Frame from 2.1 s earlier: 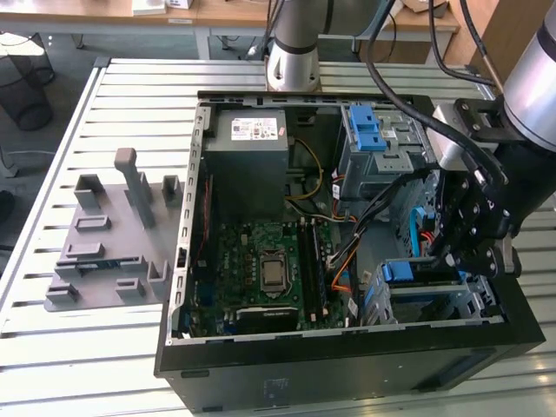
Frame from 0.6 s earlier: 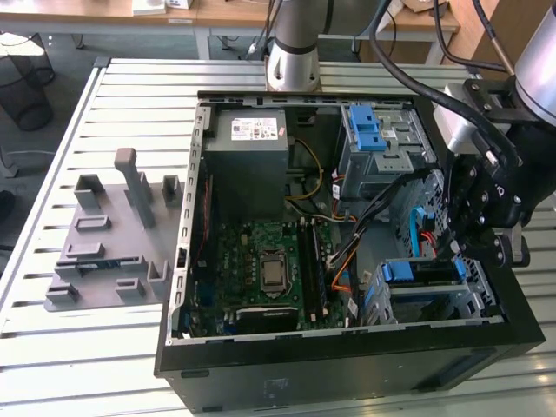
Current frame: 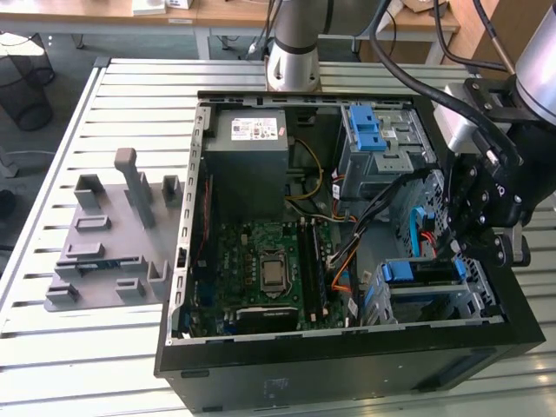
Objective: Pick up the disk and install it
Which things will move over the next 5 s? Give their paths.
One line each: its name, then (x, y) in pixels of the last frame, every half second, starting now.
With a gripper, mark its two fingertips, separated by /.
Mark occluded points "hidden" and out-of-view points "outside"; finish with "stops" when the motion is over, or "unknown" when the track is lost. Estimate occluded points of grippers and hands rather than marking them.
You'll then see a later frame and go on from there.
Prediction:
black two-finger gripper: (433, 247)/(440, 258) (433, 247)/(440, 258) (431, 247)/(437, 258) (427, 248)/(433, 259) (426, 245)/(431, 256) (425, 243)/(430, 254) (424, 241)/(429, 251) (422, 237)/(428, 247) (421, 233)/(427, 243) (420, 229)/(426, 239) (420, 226)/(426, 236)

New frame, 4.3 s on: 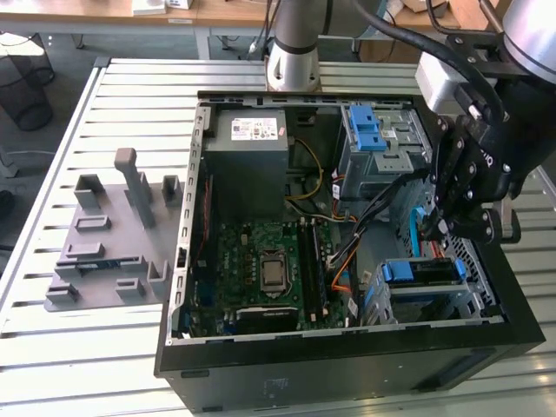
black two-finger gripper: (420, 230)/(427, 240) (420, 227)/(426, 237) (420, 224)/(426, 234) (420, 221)/(426, 232) (419, 219)/(425, 230) (418, 222)/(424, 233) (417, 224)/(422, 235) (416, 227)/(421, 238) (416, 228)/(420, 239) (416, 230)/(421, 240) (417, 234)/(421, 242)

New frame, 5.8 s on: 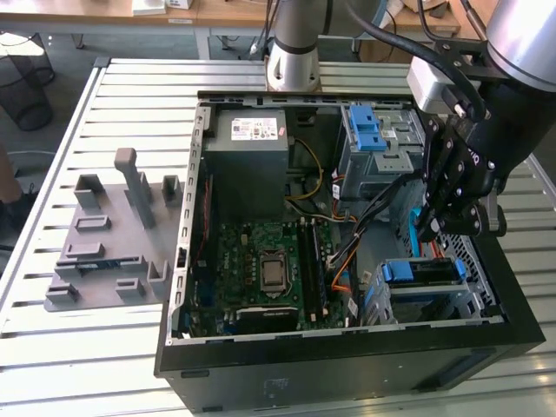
black two-finger gripper: (417, 235)/(421, 242) (416, 237)/(421, 246) (416, 240)/(421, 250) (415, 243)/(420, 254) (416, 246)/(421, 257) (416, 249)/(421, 260) (416, 252)/(422, 263) (417, 254)/(422, 266) stops

